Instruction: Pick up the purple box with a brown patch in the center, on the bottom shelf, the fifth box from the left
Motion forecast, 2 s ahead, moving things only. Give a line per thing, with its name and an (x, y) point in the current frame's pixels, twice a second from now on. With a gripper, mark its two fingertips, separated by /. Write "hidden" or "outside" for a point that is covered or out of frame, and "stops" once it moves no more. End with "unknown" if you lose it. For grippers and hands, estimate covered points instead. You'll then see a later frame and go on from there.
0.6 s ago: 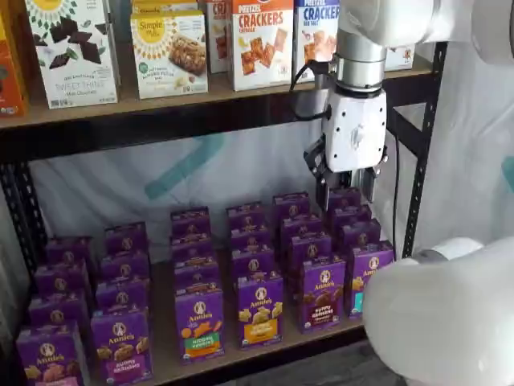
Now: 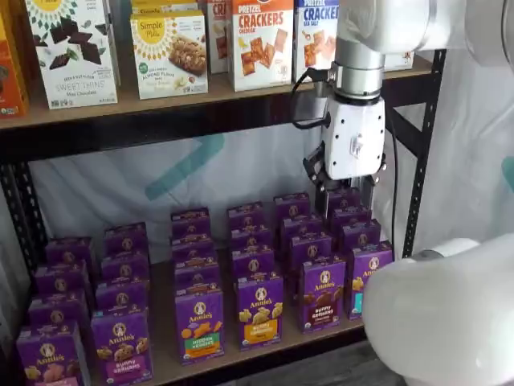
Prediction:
robot gripper: (324, 218)/(369, 210) (323, 239)/(365, 230) (321, 260)/(361, 252) (319, 281)/(358, 272) (318, 293)/(355, 284)

